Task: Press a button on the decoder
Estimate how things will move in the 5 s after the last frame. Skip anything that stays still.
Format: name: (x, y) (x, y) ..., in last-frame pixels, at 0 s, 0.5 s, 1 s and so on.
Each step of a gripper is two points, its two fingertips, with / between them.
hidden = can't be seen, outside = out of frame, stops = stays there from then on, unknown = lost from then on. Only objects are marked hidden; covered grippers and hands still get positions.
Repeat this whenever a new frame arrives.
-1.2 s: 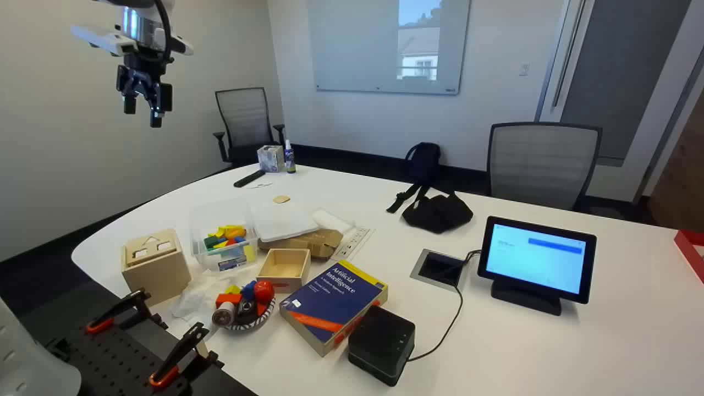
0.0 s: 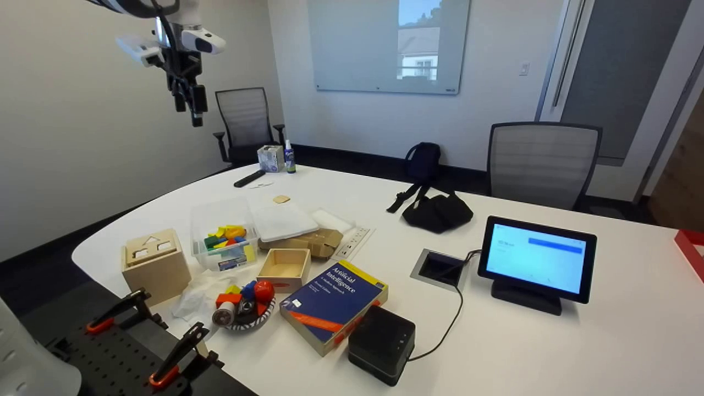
gripper: (198, 125)/(182, 111) (263, 143)/(254, 125) (293, 176)/(295, 156) (325, 222)/(328, 215) (342, 263)/(342, 262) (355, 272)/(356, 271) (368, 287)/(368, 286) (369, 288)/(369, 287) (371, 302)/(371, 302) (382, 318)/(382, 318) (388, 326)/(388, 326)

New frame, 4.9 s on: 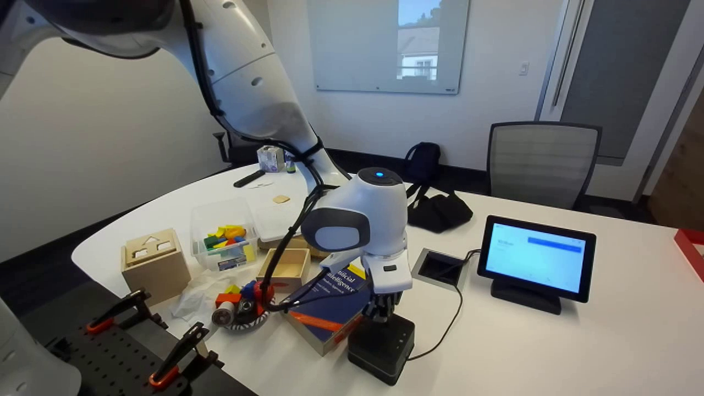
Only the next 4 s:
gripper: (388, 325)/(388, 324) (387, 327)/(387, 327) (384, 328)/(384, 328) (385, 329)/(385, 328) (385, 328)/(385, 328) (385, 328)/(385, 328) (388, 328)/(388, 328) (385, 312)/(388, 307) (351, 302)/(362, 282)

